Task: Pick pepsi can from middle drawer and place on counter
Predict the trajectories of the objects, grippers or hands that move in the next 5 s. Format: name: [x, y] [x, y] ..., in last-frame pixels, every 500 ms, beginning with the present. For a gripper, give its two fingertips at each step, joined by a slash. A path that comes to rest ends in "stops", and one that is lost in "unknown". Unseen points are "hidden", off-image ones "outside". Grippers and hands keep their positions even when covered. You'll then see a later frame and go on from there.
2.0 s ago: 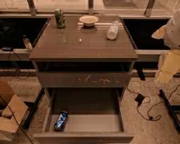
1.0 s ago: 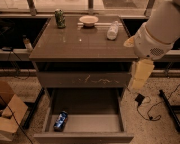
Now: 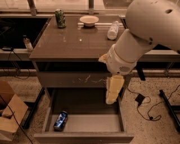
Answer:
robot gripper: [100, 60]/[110, 102] [82, 75]/[94, 112] [68, 86]/[81, 116] [67, 88]/[79, 117] [66, 91]/[77, 118] [60, 93]/[72, 118] [59, 95]/[70, 120] [56, 98]/[67, 122] [54, 103]/[64, 127] [55, 108]/[64, 132] [56, 109]/[64, 133]

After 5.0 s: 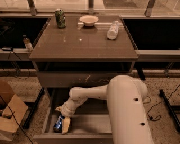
blue pepsi can: [60, 123] [60, 123] [60, 123] [60, 123] [60, 123] [58, 123] [57, 124] [58, 124] [64, 120] [69, 116] [75, 108]
robot gripper: [56, 109]/[64, 133] [56, 102]/[63, 127] [56, 99]/[62, 124] [58, 102]/[64, 126] [59, 107]/[65, 129] [58, 111]/[62, 129] [57, 115]/[59, 129] [59, 117]/[61, 129] [65, 112]/[67, 124] [71, 108]/[72, 120] [78, 100]/[79, 112]

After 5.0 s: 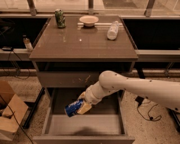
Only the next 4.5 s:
blue pepsi can: [75, 108] [82, 93] [87, 76] [88, 62] [85, 53] [81, 46] [80, 42] [80, 40] [80, 39] [81, 38]
robot gripper: [78, 100]/[79, 112] [85, 84]/[86, 98] [90, 66]/[92, 81] [92, 51]/[93, 67] [88, 42]/[89, 58] [85, 36]/[85, 52] [84, 34]/[83, 48] [84, 33]/[82, 46] [85, 32]/[82, 44] [85, 31]/[82, 44]

